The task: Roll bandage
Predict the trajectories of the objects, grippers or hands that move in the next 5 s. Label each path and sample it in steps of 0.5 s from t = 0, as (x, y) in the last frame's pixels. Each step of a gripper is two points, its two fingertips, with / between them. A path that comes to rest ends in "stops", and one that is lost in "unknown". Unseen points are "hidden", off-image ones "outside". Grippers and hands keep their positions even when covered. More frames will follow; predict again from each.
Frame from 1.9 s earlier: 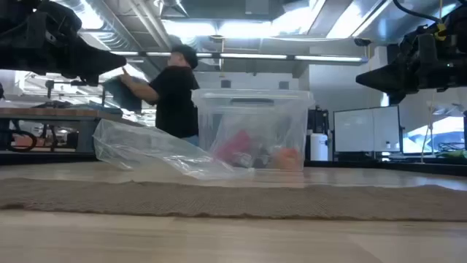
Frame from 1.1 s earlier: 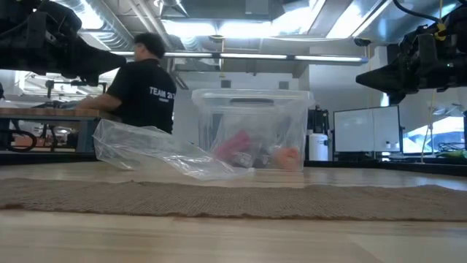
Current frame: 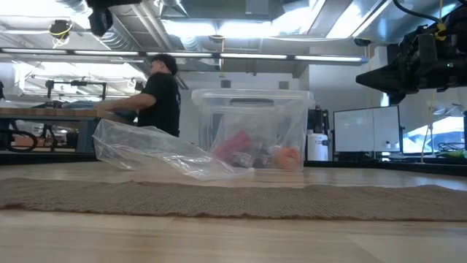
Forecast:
tan elastic bandage: (233, 200) (233, 200) (233, 200) (233, 200) (233, 200) (233, 200) (202, 190) (213, 180) (264, 173) (315, 167) (327, 163)
robot's left gripper: (148, 4)/(148, 4) (54, 35)/(54, 35) outside outside outside outside outside (98, 40)/(98, 38) (207, 30)/(207, 29) (275, 54)/(277, 55) (280, 61)/(281, 62)
robot's right gripper: (358, 77)/(358, 78) (358, 77)/(358, 78) (358, 77)/(358, 78) (358, 77)/(358, 78) (358, 77)/(358, 78) (358, 77)/(358, 78) (358, 78)/(357, 79) (358, 77)/(357, 78) (360, 65)/(359, 67) (361, 29)/(354, 42) (316, 26)/(313, 35)

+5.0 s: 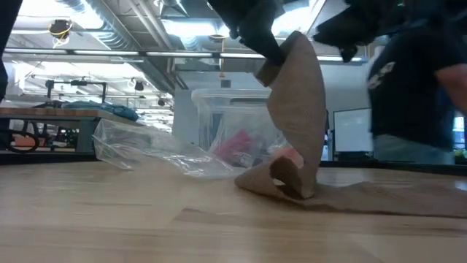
tan elastic bandage: (327, 163) (327, 163) (326, 163) (325, 163) (337, 157) (358, 146) (367, 151) (377, 156) (381, 151) (376, 147) (370, 141)
robot's left gripper: (280, 61)/(281, 62) (277, 65)/(278, 67) (276, 66)/(278, 67) (273, 69)/(275, 70) (271, 58)/(276, 59) (255, 19)/(262, 14) (286, 2)/outside outside outside outside outside
robot's right gripper: (316, 26)/(313, 35) (296, 40)/(294, 48) (299, 47)/(296, 55) (292, 57)/(292, 58) (299, 51)/(299, 51) (349, 3)/(349, 3) outside outside outside outside (342, 1)/(342, 1)

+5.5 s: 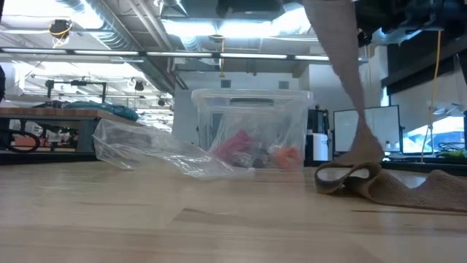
tan elastic bandage: (365, 135) (364, 135) (385, 157) (402, 180) (405, 184) (405, 184) (406, 183) (408, 177) (423, 140) (411, 131) (400, 130)
robot's left gripper: (280, 9)/outside (276, 13)/(286, 1) (263, 32)/(272, 24) (252, 68)/(261, 61) (252, 73)/(263, 61) (249, 64)/(258, 47) (247, 66)/(256, 50) (247, 66)/(256, 49) (249, 63)/(258, 46) (292, 27)/outside (348, 60)/(373, 36)
robot's right gripper: (340, 5)/(340, 6) (338, 7)/(338, 7) (340, 17)/(340, 17) (380, 52)/(371, 65) outside outside outside outside outside (367, 31)/(367, 31) (357, 36)/(357, 36)

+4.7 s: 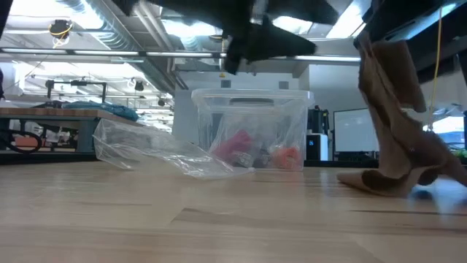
tan elastic bandage: (403, 131) (399, 128) (352, 130) (321, 137) (312, 142) (311, 142) (312, 137) (314, 131) (311, 141) (307, 155) (337, 166)
robot's left gripper: (319, 48)/(339, 21) (351, 68)/(370, 52) (270, 173)/(270, 173) (230, 109)/(234, 107) (279, 74)/(292, 66) (299, 64)/(313, 54) (301, 64)/(312, 57) (306, 60)/(307, 60) (306, 60)/(307, 60) (308, 55)/(308, 55) (303, 68)/(303, 68)
robot's right gripper: (360, 36)/(360, 36) (355, 34)/(354, 35) (350, 26)/(350, 26) (326, 43)/(325, 43) (304, 46)/(304, 46) (301, 46)/(301, 47) (290, 32)/(290, 32) (288, 29)/(288, 30) (289, 28)/(289, 29) (311, 15)/(307, 24) (384, 55)/(371, 66)

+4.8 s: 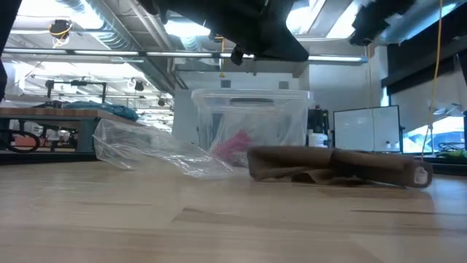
tan elastic bandage: (337, 166) (337, 167) (336, 167) (330, 168) (322, 168) (315, 168) (317, 169) (317, 167) (308, 167) (307, 163) (314, 165)
robot's left gripper: (307, 58)/(307, 58) (306, 98)/(310, 95) (302, 141)/(314, 138) (303, 150)/(312, 150) (301, 164)/(301, 164) (302, 164)/(302, 164) (289, 176)/(289, 176) (288, 176)/(288, 176) (282, 159)/(282, 159) (267, 147)/(269, 147) (298, 115)/(308, 113)
robot's right gripper: (365, 26)/(355, 39) (448, 84)/(419, 102) (441, 151)/(428, 165) (402, 159)/(403, 172) (416, 159)/(416, 174) (387, 157)/(389, 168) (377, 139)/(378, 151) (375, 157)/(376, 165) (383, 170)/(383, 174) (393, 166)/(389, 172) (400, 165)/(392, 175)

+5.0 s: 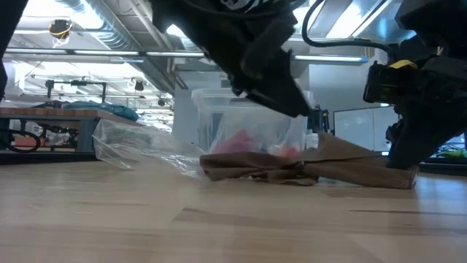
tan elastic bandage: (314, 165) (314, 166) (313, 167) (298, 159) (290, 144) (296, 106) (298, 103) (299, 104) (297, 107) (293, 105) (301, 104)
clear plastic bag: (161, 150) (161, 150) (160, 150) (149, 150) (144, 150) stops
robot's left gripper: (298, 115)/(308, 113) (298, 158)/(303, 165) (294, 165)/(295, 166) (261, 140)/(261, 140) (206, 148)/(206, 148) (207, 148)/(207, 148) (271, 35)/(278, 27) (319, 27)/(328, 23) (320, 27)/(332, 19) (306, 68)/(306, 68) (287, 89)/(287, 89)
robot's right gripper: (400, 165)/(392, 175) (397, 163)/(389, 173) (392, 162)/(386, 170) (394, 167)/(390, 170) (422, 152)/(418, 154) (421, 36)/(417, 39) outside/(420, 1) outside outside outside/(386, 2) outside

